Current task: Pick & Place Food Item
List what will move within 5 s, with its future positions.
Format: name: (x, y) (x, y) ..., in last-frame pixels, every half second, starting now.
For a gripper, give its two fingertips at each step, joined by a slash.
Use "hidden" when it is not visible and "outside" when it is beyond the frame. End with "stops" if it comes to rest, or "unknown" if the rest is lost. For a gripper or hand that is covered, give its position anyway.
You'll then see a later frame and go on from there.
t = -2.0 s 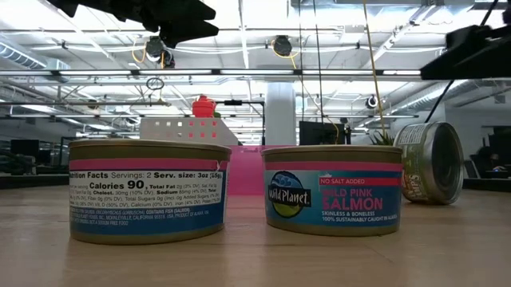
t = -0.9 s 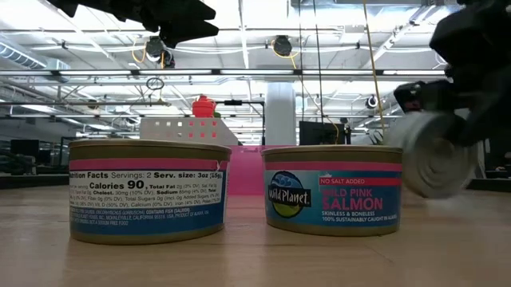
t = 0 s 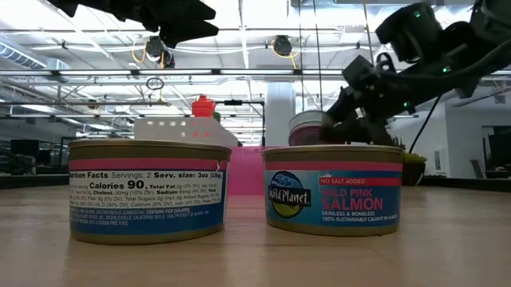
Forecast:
green-labelled can: (311, 134) (310, 144) (308, 147) (306, 149) (306, 152) hidden hidden hidden hidden hidden hidden
robot's right gripper: (319, 140)/(317, 129) (318, 148)/(314, 134) (316, 150)/(314, 128) (316, 151)/(316, 134) (320, 157)/(321, 146) (315, 126)/(318, 127) (341, 156)/(335, 154) (341, 139)/(328, 143) (330, 94)/(319, 106) (378, 11)/(345, 53) (355, 141)/(350, 140)

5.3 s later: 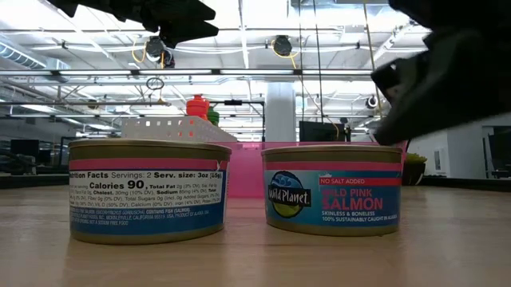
blue and pink salmon can: (332, 191) (393, 173) (454, 157) (482, 156) (446, 157) (430, 158) (386, 160) (345, 161) (326, 162) (305, 162) (286, 159)
robot's right gripper: (374, 151)/(374, 151) (388, 187)/(388, 187) (407, 197)/(407, 197) outside outside (500, 31)/(443, 90) (422, 151)/(395, 173) (377, 161)/(371, 168) (322, 141)/(331, 154) (306, 161)/(321, 164) (294, 169)/(300, 166)

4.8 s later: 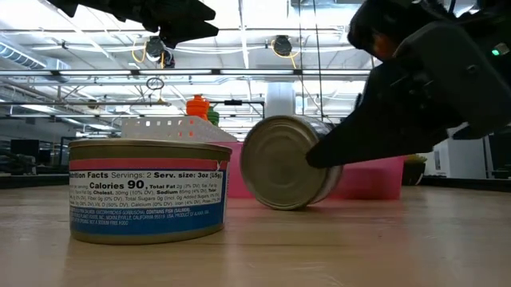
blue and pink salmon can: (292, 163) (276, 153) hidden hidden hidden hidden hidden hidden hidden hidden hidden
robot's left gripper: (219, 31)/(216, 16) (219, 31)/(216, 16) (219, 31)/(216, 16) (219, 31)/(216, 16) (219, 31)/(216, 16) (219, 31)/(216, 16) (222, 18)/outside outside (142, 140)/(141, 140) (115, 111)/(114, 110) (103, 168)/(103, 168)
robot's right gripper: (303, 168)/(309, 165) (288, 156)/(294, 153) (262, 110)/(266, 99) (276, 158)/(270, 141) (272, 159)/(263, 137) (293, 33)/(289, 48) outside outside outside/(359, 3) outside/(359, 6) outside/(359, 6)

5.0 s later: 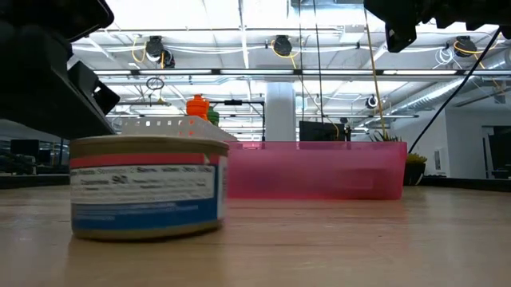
blue and pink salmon can: (148, 187) (96, 158) (148, 160) (176, 161) (195, 162) (223, 163) (237, 163) (248, 163) (259, 163) (273, 163) (277, 163)
robot's left gripper: (103, 168)/(103, 168) (95, 203)/(94, 203) (51, 205)/(57, 198) (70, 208)/(69, 170) (154, 187)/(165, 175) (173, 172)/(191, 167) (196, 159)/(214, 161) (210, 170)/(227, 175) (222, 114)/(212, 119) (269, 86)/(266, 75) (282, 111)/(277, 99)
robot's right gripper: outside/(359, 6) outside/(359, 7) outside/(359, 7) outside/(360, 8) outside/(359, 9) outside/(360, 14) outside/(360, 14) outside/(360, 15) outside/(360, 18) outside/(360, 19) outside/(360, 23)

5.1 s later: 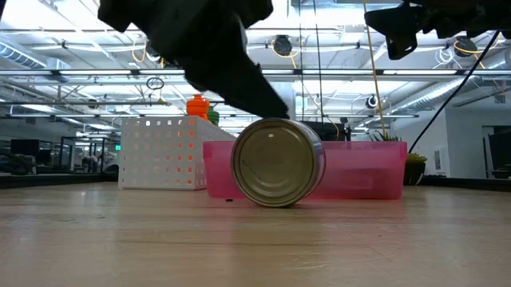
blue and pink salmon can: (278, 163) (277, 137) (277, 111) (260, 100) (258, 136) (259, 150) stops
robot's left gripper: (285, 119)/(280, 111) (279, 133)/(272, 132) (275, 118)/(272, 121) (262, 84)/(259, 101) (262, 117)/(261, 132) (262, 133)/(262, 148) (259, 129)/(264, 141) (203, 6)/outside outside (127, 67)/(113, 49) (118, 70)/(95, 50)
robot's right gripper: outside/(360, 22) outside/(360, 23) outside/(360, 23) (379, 3)/(358, 26) (379, 7)/(359, 29) (379, 6)/(359, 29) (379, 6)/(359, 29) (380, 7)/(359, 29) (379, 6)/(359, 28) outside/(366, 8) (401, 44)/(387, 57)

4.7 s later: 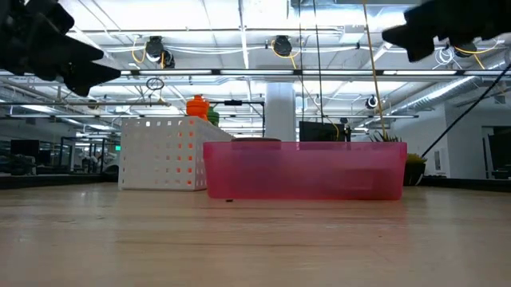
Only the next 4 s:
robot's left gripper: (123, 74)/(106, 57) (118, 70)/(94, 50) (112, 67)/(81, 46) (117, 69)/(91, 50) stops
robot's right gripper: (396, 21)/(379, 36) (401, 62)/(389, 74) (404, 70)/(393, 77) (403, 81)/(392, 86) stops

